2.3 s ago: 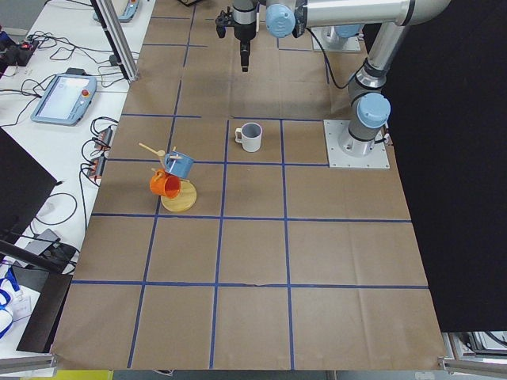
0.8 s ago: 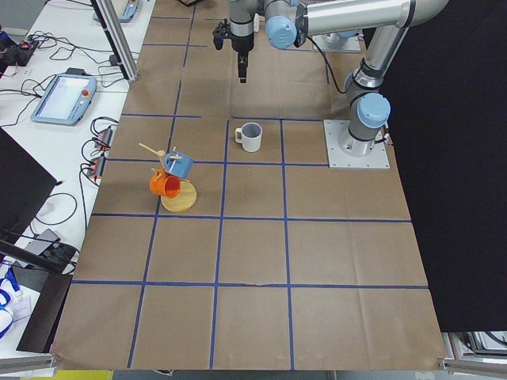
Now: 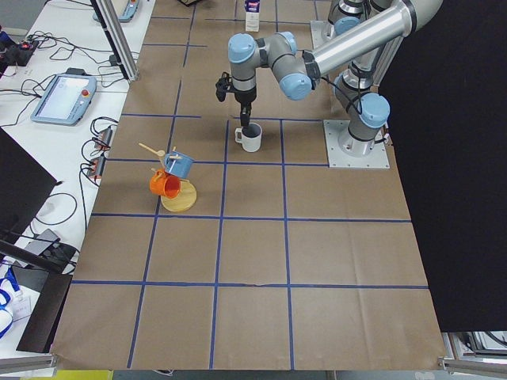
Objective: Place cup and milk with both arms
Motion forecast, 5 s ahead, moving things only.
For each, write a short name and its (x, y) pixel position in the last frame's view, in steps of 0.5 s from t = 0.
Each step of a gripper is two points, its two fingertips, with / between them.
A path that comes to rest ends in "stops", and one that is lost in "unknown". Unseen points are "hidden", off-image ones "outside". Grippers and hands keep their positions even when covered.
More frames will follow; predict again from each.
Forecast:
white mug: (250, 137) (250, 137) (250, 139) (249, 140) (248, 142) (243, 137) (230, 117) (225, 109) (219, 101) (212, 92) (206, 83)
right gripper: (245, 130)/(245, 120) (248, 142)/(248, 132) (248, 145)/(248, 136) (247, 147)/(247, 138) (246, 149)/(246, 141) (243, 143)/(242, 138) (230, 122)/(230, 118) (225, 115)/(224, 110) (219, 107)/(218, 103) (212, 98)/(212, 93) (206, 88)/(205, 84)

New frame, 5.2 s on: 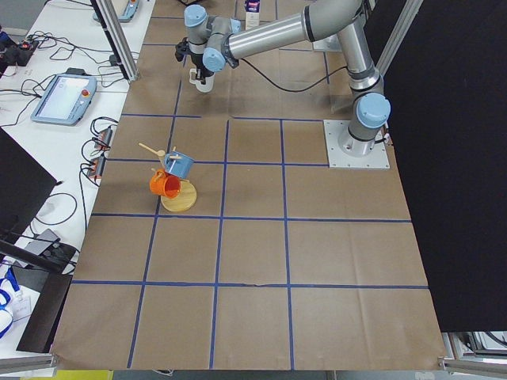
right gripper: (203, 84)/(202, 79) (199, 80)/(199, 75) (198, 76)/(198, 71) (198, 73)/(198, 65) (209, 68)/(209, 60) (233, 61)/(233, 53) (257, 54)/(257, 46) (262, 58)/(261, 51) (266, 63)/(263, 55) (269, 67)/(266, 59) (271, 65)/(268, 58)

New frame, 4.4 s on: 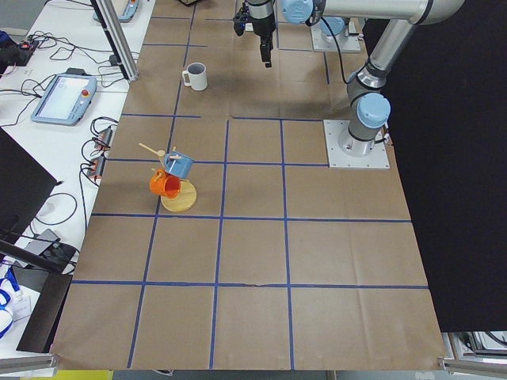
blue and white milk carton: (252, 13) (252, 13) (252, 13) (252, 13) (252, 13) (250, 11) (247, 8) (229, 16) (209, 25) (199, 36) (200, 52)
left gripper: outside outside outside outside outside outside outside outside outside (198, 29)/(199, 22) (199, 45)/(199, 37)

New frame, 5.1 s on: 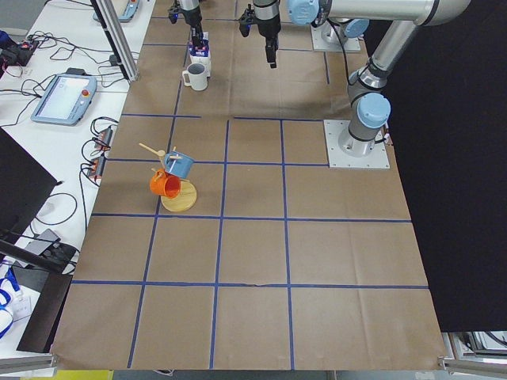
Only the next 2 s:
left gripper: (199, 48)/(199, 40) (200, 33)/(200, 25) (202, 19)/(201, 11) outside outside

